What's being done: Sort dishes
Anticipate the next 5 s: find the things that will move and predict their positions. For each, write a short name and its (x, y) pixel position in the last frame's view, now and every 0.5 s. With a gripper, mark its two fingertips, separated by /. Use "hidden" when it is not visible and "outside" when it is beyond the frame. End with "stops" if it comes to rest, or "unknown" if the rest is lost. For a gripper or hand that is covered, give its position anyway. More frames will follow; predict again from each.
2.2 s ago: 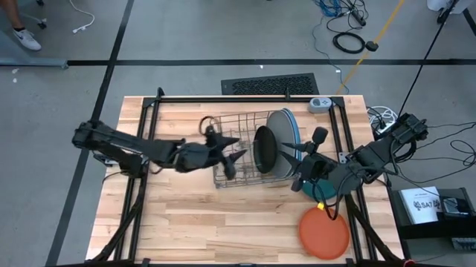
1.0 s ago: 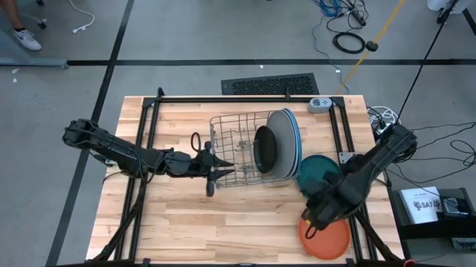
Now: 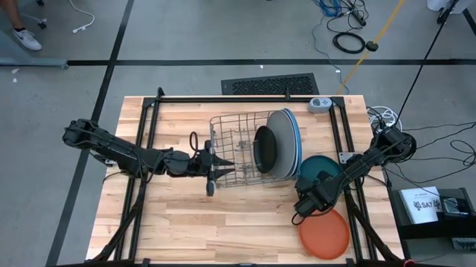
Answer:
teal plate: (319, 177) (319, 177) (313, 187) (288, 199) (261, 191) (252, 187) (249, 181) (247, 151) (244, 142) stops
robot's left gripper: (235, 164)/(235, 169) (235, 164)/(235, 169) (235, 164)/(235, 169) (235, 164)/(236, 169) (237, 179)/(234, 188) (236, 183)/(232, 193) (232, 192)/(232, 193) (237, 166)/(237, 166) (241, 147)/(241, 147) (243, 141)/(243, 141) (241, 135)/(241, 135)
robot's right gripper: (308, 197)/(312, 192) (307, 196)/(307, 196) (311, 204)/(311, 204) (301, 223)/(301, 223) (274, 211)/(274, 211) (266, 206)/(266, 206) (262, 200)/(261, 197) (264, 181)/(264, 168) (270, 164)/(272, 152) (273, 161)/(277, 150) (274, 161)/(278, 150)

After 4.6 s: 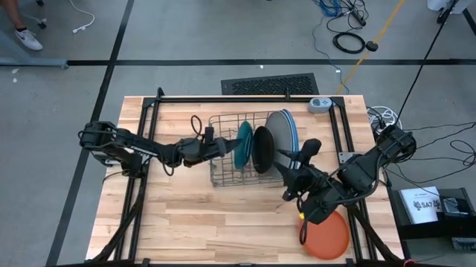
teal plate: (243, 145) (242, 144) (244, 142) (246, 151) (243, 149) (247, 150) (250, 150) stops
robot's left gripper: (243, 141)/(243, 141) (240, 137)/(240, 137) (241, 137)/(241, 137) (247, 144)/(247, 144) (242, 143)/(242, 143) (246, 144)/(249, 143) (253, 143)/(255, 146) (229, 144)/(233, 155) (220, 142)/(225, 155) (221, 144)/(225, 159) (222, 147)/(226, 162)
robot's right gripper: (273, 161)/(278, 150) (275, 161)/(279, 150) (275, 161)/(280, 150) (277, 166)/(281, 155) (278, 168)/(282, 157) (278, 169)/(282, 158) (277, 169)/(281, 158) (274, 201)/(275, 188) (291, 239)/(295, 229) (293, 254)/(301, 247) (296, 250)/(304, 245)

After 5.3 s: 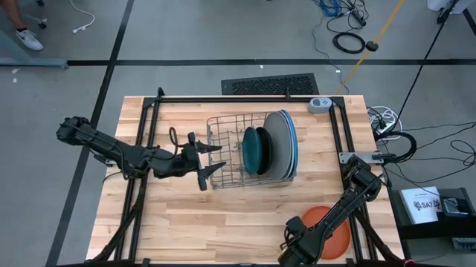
orange plate: (325, 233) (311, 233) (272, 221) (245, 211) (234, 202) (226, 192) (228, 170) (230, 149) (231, 142) (230, 145) (228, 150)
robot's left gripper: (222, 148)/(226, 162) (225, 157)/(226, 172) (226, 180)/(220, 196) (222, 191)/(213, 206) (223, 198)/(217, 206) (214, 195)/(213, 196) (219, 165)/(219, 166) (228, 148)/(228, 149) (233, 144)/(234, 145) (231, 147)/(232, 147) (229, 152)/(230, 152)
robot's right gripper: (301, 243)/(309, 239) (298, 249)/(299, 249) (273, 247)/(273, 247) (254, 235)/(254, 235) (246, 229)/(246, 229) (244, 221)/(244, 210) (259, 191)/(263, 180) (262, 186)/(269, 176) (267, 194)/(273, 184) (276, 209)/(282, 198) (276, 209)/(282, 198)

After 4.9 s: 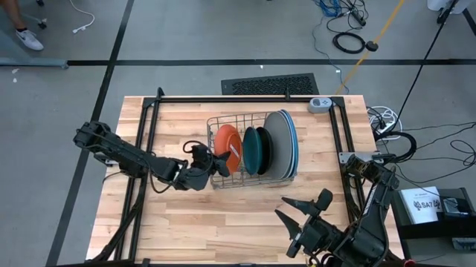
teal plate: (252, 151) (252, 151) (254, 150) (254, 150) (254, 149) (255, 148) (258, 148) (261, 150) (265, 154) stops
orange plate: (228, 150) (231, 151) (233, 151) (233, 151) (232, 149) (233, 147) (240, 149) (244, 149) (249, 151) stops
wire dish rack: (250, 150) (250, 150) (252, 149) (252, 149) (252, 148) (254, 147) (257, 146) (260, 147) (265, 152) stops
black plate: (261, 151) (261, 151) (263, 150) (263, 150) (263, 150) (264, 149) (267, 148) (271, 151) (274, 157) (274, 160) (274, 161)
large grey plate: (277, 145) (277, 145) (279, 145) (279, 145) (279, 145) (280, 145) (283, 145) (286, 149) (290, 157) (290, 161) (289, 162)
large blue plate: (283, 145) (283, 145) (285, 144) (285, 144) (285, 145) (286, 144) (289, 144) (292, 149) (296, 158) (296, 162) (295, 164)
robot's left gripper: (229, 151)/(230, 152) (232, 152)/(233, 153) (234, 153)/(235, 153) (234, 154)/(235, 154) (232, 153)/(233, 153) (233, 150)/(234, 150) (237, 148)/(241, 150) (243, 149)/(248, 153) (243, 149)/(250, 154) (243, 152)/(249, 157) (243, 161)/(248, 170)

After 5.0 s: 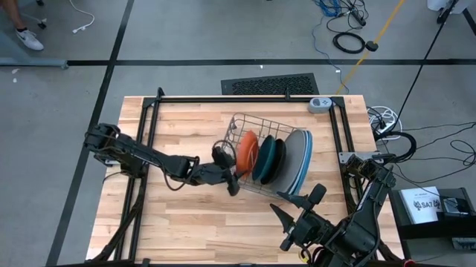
orange plate: (247, 154) (240, 153) (237, 148) (239, 160) (235, 150) (240, 154) (242, 155) (244, 156) (243, 156) (238, 156) (239, 156)
wire dish rack: (264, 155) (258, 158) (257, 157) (259, 159) (258, 156) (260, 156) (261, 155) (261, 154) (260, 154) (253, 154) (254, 153)
black plate: (274, 161) (266, 165) (265, 165) (268, 167) (265, 164) (269, 162) (269, 162) (270, 161) (269, 160) (263, 158) (265, 156)
large grey plate: (289, 162) (281, 168) (280, 167) (283, 168) (280, 166) (283, 163) (284, 162) (285, 161) (286, 159) (279, 155) (280, 152)
large blue plate: (295, 164) (288, 171) (286, 169) (289, 170) (286, 168) (289, 165) (290, 163) (291, 162) (292, 160) (285, 155) (286, 152)
robot's left gripper: (243, 161)/(248, 170) (234, 160)/(238, 170) (232, 158)/(237, 166) (234, 170)/(236, 181) (231, 156)/(238, 162) (235, 157)/(242, 160) (236, 158)/(244, 164) (239, 161)/(244, 168) (239, 162)/(245, 177) (231, 162)/(238, 177) (234, 163)/(244, 171)

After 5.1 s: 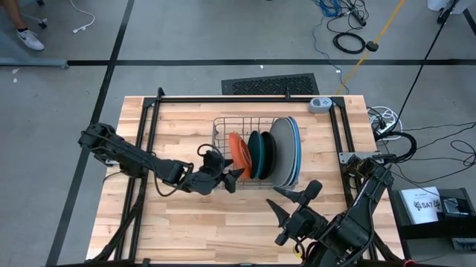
robot's left gripper: (234, 163)/(244, 172) (237, 170)/(245, 185) (244, 176)/(249, 195) (245, 178)/(249, 197) (211, 177)/(213, 188) (183, 191)/(183, 191) (169, 204)/(169, 204) (165, 181)/(165, 181) (179, 221)/(179, 221) (192, 196)/(192, 196) (176, 172)/(176, 172)
robot's right gripper: (267, 198)/(273, 188) (265, 201)/(271, 190) (265, 200)/(271, 190) (252, 198)/(256, 188) (255, 198)/(260, 188) (246, 192)/(250, 183) (230, 185)/(233, 176) (237, 184)/(242, 176) (246, 196)/(252, 187) (217, 233)/(217, 231) (245, 220)/(245, 220)

